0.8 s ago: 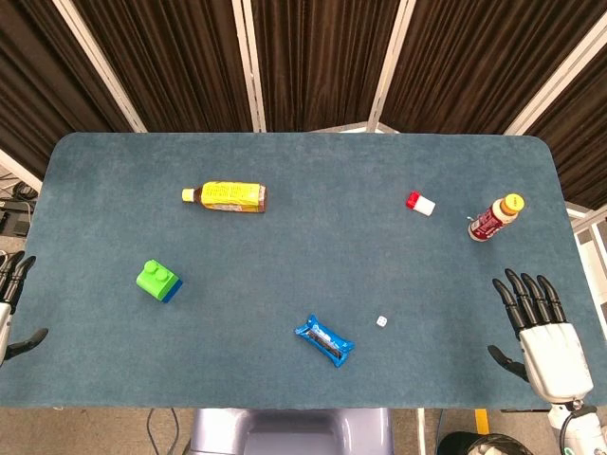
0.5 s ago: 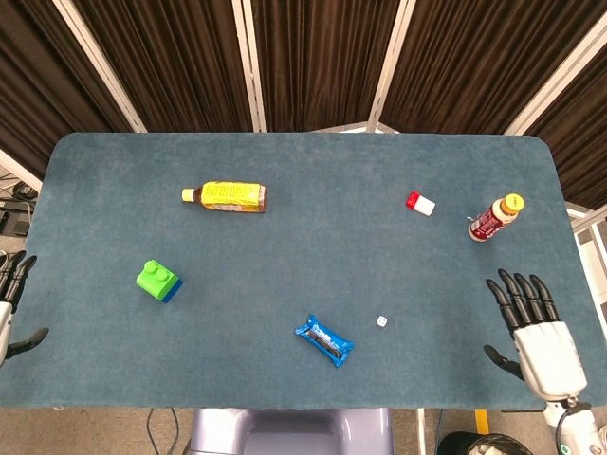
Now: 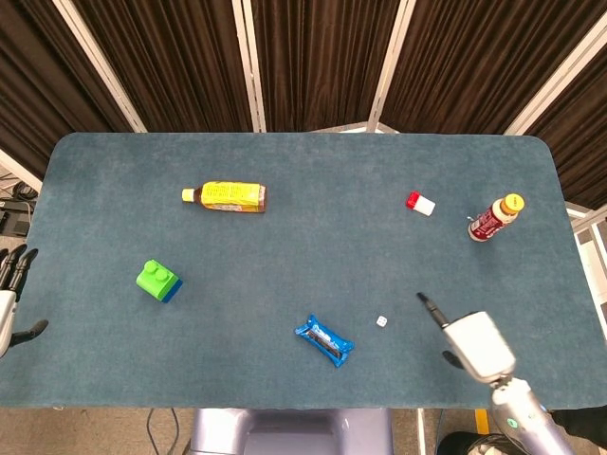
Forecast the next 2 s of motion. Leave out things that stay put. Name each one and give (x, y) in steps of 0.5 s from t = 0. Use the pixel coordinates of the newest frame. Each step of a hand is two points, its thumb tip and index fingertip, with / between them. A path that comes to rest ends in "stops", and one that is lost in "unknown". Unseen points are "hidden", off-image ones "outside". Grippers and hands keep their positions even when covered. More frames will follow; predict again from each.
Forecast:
right robot hand: (444, 353)/(418, 294) (409, 357)/(381, 321) (410, 353)/(383, 319) (411, 353)/(383, 319) (415, 356)/(391, 324)

